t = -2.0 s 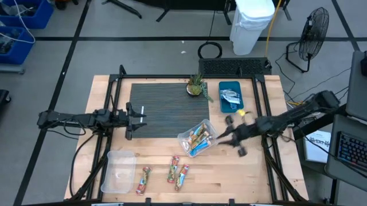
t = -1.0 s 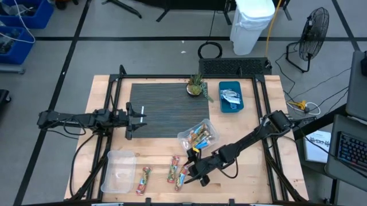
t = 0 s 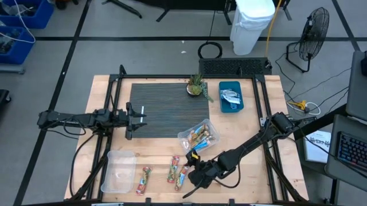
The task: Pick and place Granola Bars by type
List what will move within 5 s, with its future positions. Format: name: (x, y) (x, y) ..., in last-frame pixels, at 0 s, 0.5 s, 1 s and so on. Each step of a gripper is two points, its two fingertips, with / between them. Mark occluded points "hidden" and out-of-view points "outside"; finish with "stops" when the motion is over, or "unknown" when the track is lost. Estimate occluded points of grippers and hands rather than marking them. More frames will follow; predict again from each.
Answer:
granola bar: (182, 177) (182, 177) (182, 178) (181, 180) (175, 181) (174, 147) (173, 134) (172, 132) (173, 132) (174, 131) (176, 129)
robot's left gripper: (147, 116)/(147, 124) (147, 116)/(147, 124) (147, 116)/(147, 124) (147, 116)/(147, 124) (146, 115)/(146, 123) (146, 113)/(146, 121) (146, 116)/(145, 124) (164, 126)/(164, 134) (168, 129)/(167, 139) (170, 133)/(168, 142) (173, 128)/(172, 138)
robot's right gripper: (189, 173)/(185, 165) (188, 176)/(184, 169) (186, 172)/(184, 169) (184, 175)/(184, 175) (177, 171)/(176, 171) (176, 139)/(176, 139) (175, 129)/(175, 129) (175, 128)/(175, 128) stops

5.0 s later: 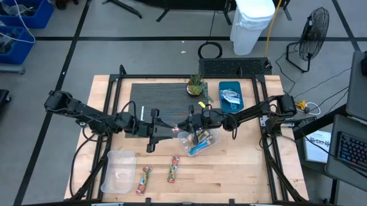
granola bar: (176, 129) (176, 129) (175, 130) (175, 131) (174, 130) (171, 132) (157, 131) (142, 139) (128, 155) (122, 170) (123, 168)
robot's left gripper: (173, 128)/(172, 138) (173, 126)/(173, 136) (173, 122)/(173, 132) (173, 126)/(172, 135) (172, 132)/(172, 133) (171, 133)/(171, 133) (155, 130)/(155, 130) (143, 137)/(143, 137) (128, 153)/(128, 153) (126, 170)/(126, 170) (128, 163)/(128, 163)
robot's right gripper: (175, 125)/(175, 125) (175, 127)/(175, 127) (175, 127)/(175, 127) (175, 128)/(175, 128) (175, 127)/(175, 127) (176, 134)/(175, 128) (193, 129)/(192, 117) (221, 123)/(221, 113) stops

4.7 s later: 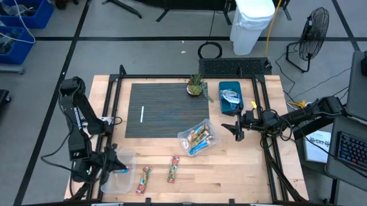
robot's left gripper: (126, 169)/(126, 169) (129, 162)/(129, 164) (129, 161)/(129, 164) (134, 164)/(132, 169) (152, 170)/(149, 176) (154, 160)/(151, 165) (146, 149)/(144, 155) stops
robot's right gripper: (222, 124)/(222, 114) (222, 124)/(222, 114) (221, 124)/(222, 114) (221, 125)/(222, 114) (221, 125)/(221, 115) (211, 136)/(211, 125) (184, 163)/(181, 151) (176, 171)/(171, 162) (176, 161)/(172, 153) (175, 161)/(175, 161) (170, 164)/(170, 164)

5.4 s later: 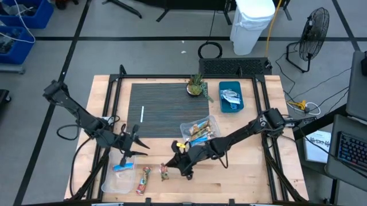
granola bar: (164, 172) (163, 162) (162, 152) (166, 151) (167, 151) (166, 150) (165, 150) (166, 150) (166, 150) (161, 147) (149, 142)
robot's left gripper: (149, 149)/(147, 155) (158, 148)/(157, 154) (157, 150)/(155, 155) (158, 147)/(158, 152) (162, 150)/(162, 156) (162, 151)/(161, 156) (163, 146)/(163, 151) (164, 143)/(164, 146) (165, 145)/(165, 145) (163, 143)/(163, 143) (148, 140)/(148, 140)
robot's right gripper: (166, 165)/(166, 165) (165, 151)/(165, 151) (166, 147)/(165, 147) (165, 146)/(165, 146) (165, 145)/(165, 145) (165, 145)/(165, 145) (164, 144)/(164, 144) (164, 143)/(164, 143) (164, 143)/(164, 142) (169, 137)/(170, 127) (177, 143)/(179, 133)

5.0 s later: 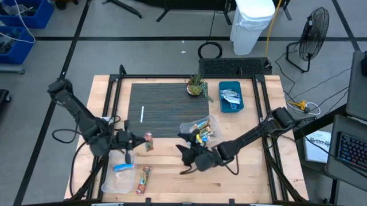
granola bar: (149, 142) (145, 142) (141, 142) (139, 147) (138, 154) (131, 159) (124, 163) (120, 168) (123, 174) (121, 182) (120, 184)
robot's left gripper: (148, 140)/(148, 140) (140, 143)/(140, 143) (139, 141)/(139, 141) (138, 140)/(138, 140) (138, 151)/(138, 151) (131, 160)/(131, 160) (125, 160)/(125, 160) (123, 167)/(123, 169) (125, 169)/(125, 171) (126, 172)/(125, 174) (125, 172)/(123, 174)
robot's right gripper: (177, 143)/(179, 133) (205, 134)/(208, 122) (226, 120)/(229, 109) (229, 119)/(230, 109) (228, 114)/(230, 104) (228, 113)/(230, 103) (228, 113)/(230, 104) (228, 113)/(230, 104) (228, 113)/(230, 104) (228, 113)/(230, 104) (230, 109)/(232, 101)

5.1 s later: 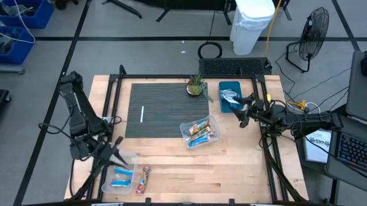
granola bar: (143, 180) (143, 180) (143, 180) (143, 180) (143, 180) (143, 180) (143, 180) (143, 180) (143, 180) (148, 178) (156, 175)
robot's left gripper: (127, 167)/(125, 169) (130, 154)/(129, 157) (130, 154)/(129, 156) (130, 153)/(129, 155) (131, 150)/(130, 153) (134, 157)/(134, 159) (144, 171)/(144, 171) (142, 176)/(142, 176) (140, 180)/(140, 180) (144, 180)/(144, 180) (167, 169)/(167, 169)
robot's right gripper: (231, 106)/(233, 98) (221, 120)/(220, 112) (189, 145)/(187, 135) (163, 171)/(160, 160) (157, 176)/(153, 166) (167, 174)/(163, 164) (196, 146)/(196, 139) (217, 133)/(217, 131) stops

